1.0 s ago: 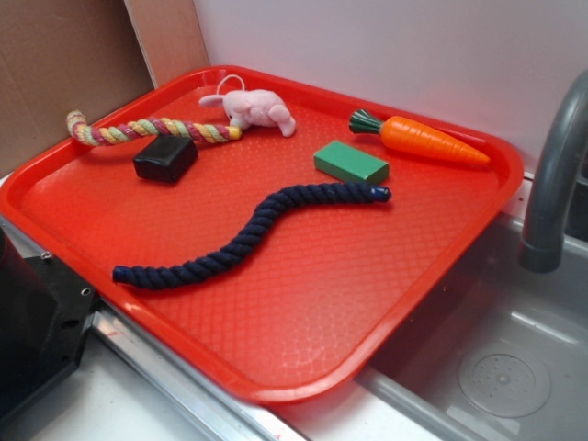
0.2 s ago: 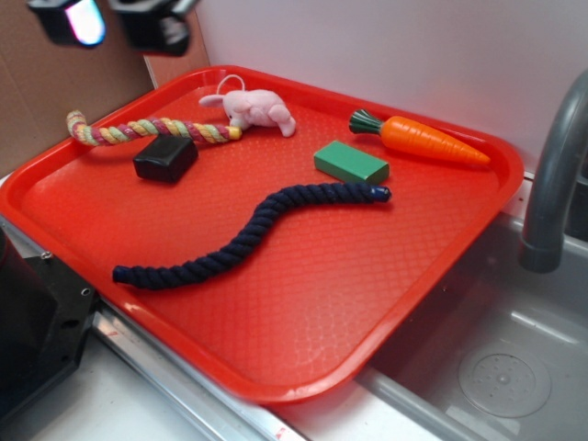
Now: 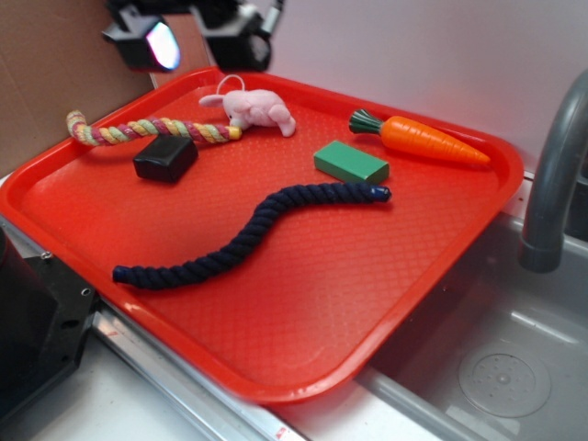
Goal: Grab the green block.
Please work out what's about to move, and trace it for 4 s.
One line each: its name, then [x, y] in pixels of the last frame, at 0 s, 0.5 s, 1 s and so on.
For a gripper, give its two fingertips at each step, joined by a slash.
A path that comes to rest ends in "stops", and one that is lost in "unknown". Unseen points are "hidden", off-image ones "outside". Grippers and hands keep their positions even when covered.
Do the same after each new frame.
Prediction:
green block: [351, 163] [351, 163] [351, 163] [351, 163] [350, 162] [349, 162] [307, 110] [226, 6] hidden
robot's right gripper: [166, 64]/[238, 63] [227, 93]/[298, 87] [244, 110]/[314, 108] [306, 151]/[377, 147] [342, 174]/[413, 169] [361, 175]/[417, 171] [311, 126]/[359, 131] outside outside

